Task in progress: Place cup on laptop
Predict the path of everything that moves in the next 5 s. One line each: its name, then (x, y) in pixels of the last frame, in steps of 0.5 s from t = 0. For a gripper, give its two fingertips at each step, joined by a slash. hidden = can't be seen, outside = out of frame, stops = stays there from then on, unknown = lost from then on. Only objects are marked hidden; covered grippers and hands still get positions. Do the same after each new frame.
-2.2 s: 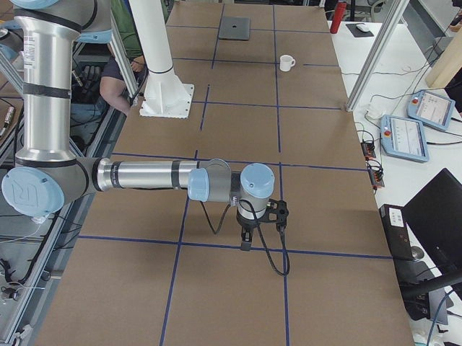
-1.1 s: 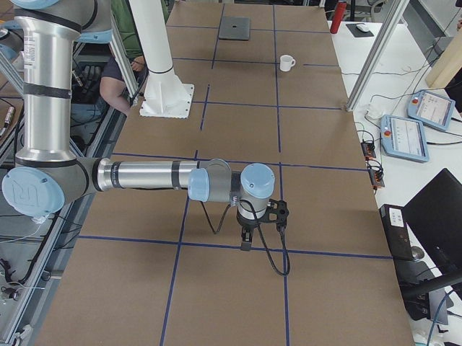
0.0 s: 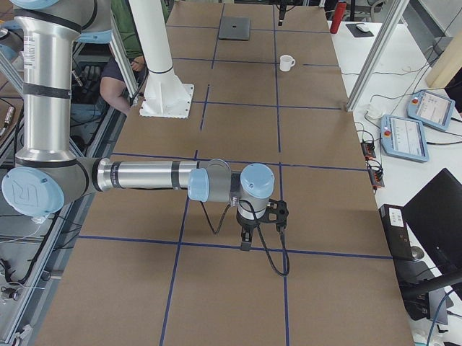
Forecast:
white cup: (287, 63) (287, 63) (287, 63) (287, 63) (287, 63) (286, 63) (285, 63) (282, 53) (280, 42) (268, 33) (251, 24)
right gripper: (280, 25)/(280, 23) (290, 36)/(289, 33) (299, 46)/(298, 43) (299, 54)/(298, 51) (296, 62)/(295, 58) (293, 67)/(292, 64) (292, 66)/(292, 65) (290, 56)/(290, 54) (288, 44)/(288, 43) (275, 35)/(275, 33) (258, 26)/(258, 24)

